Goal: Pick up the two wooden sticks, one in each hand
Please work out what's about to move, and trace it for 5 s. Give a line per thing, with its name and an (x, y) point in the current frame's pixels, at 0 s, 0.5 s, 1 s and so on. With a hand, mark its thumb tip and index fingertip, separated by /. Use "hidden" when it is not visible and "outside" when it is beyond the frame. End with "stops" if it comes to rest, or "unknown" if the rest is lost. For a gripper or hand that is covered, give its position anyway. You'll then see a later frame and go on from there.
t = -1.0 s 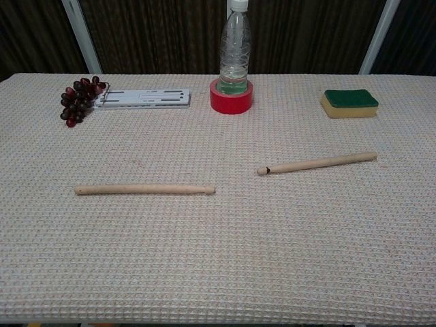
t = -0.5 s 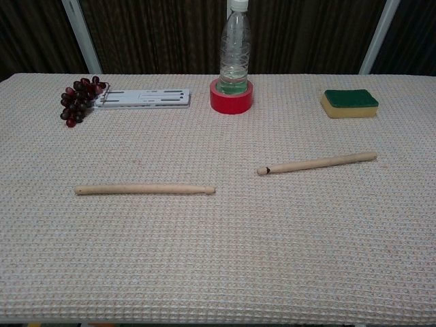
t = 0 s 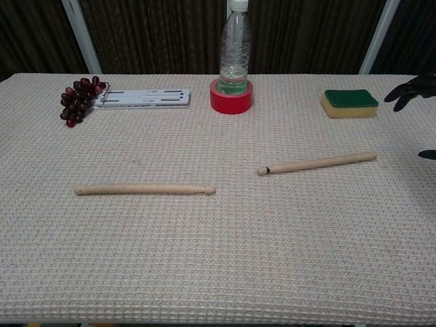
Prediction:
wooden drumstick with black mark: (317, 163) (317, 163) (317, 163) (317, 163) (315, 163) (315, 165) (342, 96) (359, 75) (360, 80) (359, 86) (360, 91)
left robot hand: outside outside outside outside outside outside (0, 133)/(12, 96) (82, 164)/(81, 144) (100, 188)/(96, 170) (104, 196)/(98, 180) (106, 196)/(95, 185)
right robot hand: (418, 154)/(394, 110) (355, 166)/(347, 144) (351, 164)/(349, 149) (349, 166)/(349, 153) (346, 163)/(349, 154) (347, 166)/(351, 156) (378, 105)/(382, 95) (396, 88)/(400, 79) (396, 94)/(399, 84) (394, 99)/(397, 90) (394, 103)/(398, 94)

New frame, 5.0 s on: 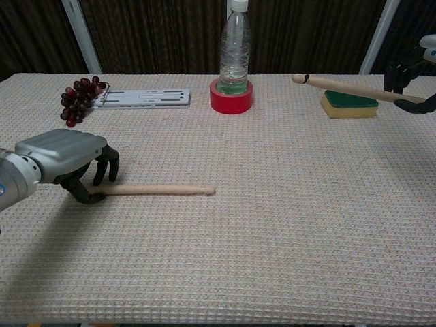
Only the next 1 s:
plain wooden drumstick: (145, 190) (144, 178) (149, 151)
left robot hand: (106, 196)/(95, 185) (108, 193)/(96, 187) (110, 174)/(99, 170)
right robot hand: (394, 103)/(398, 94) (395, 104)/(399, 95) (401, 111)/(405, 103)

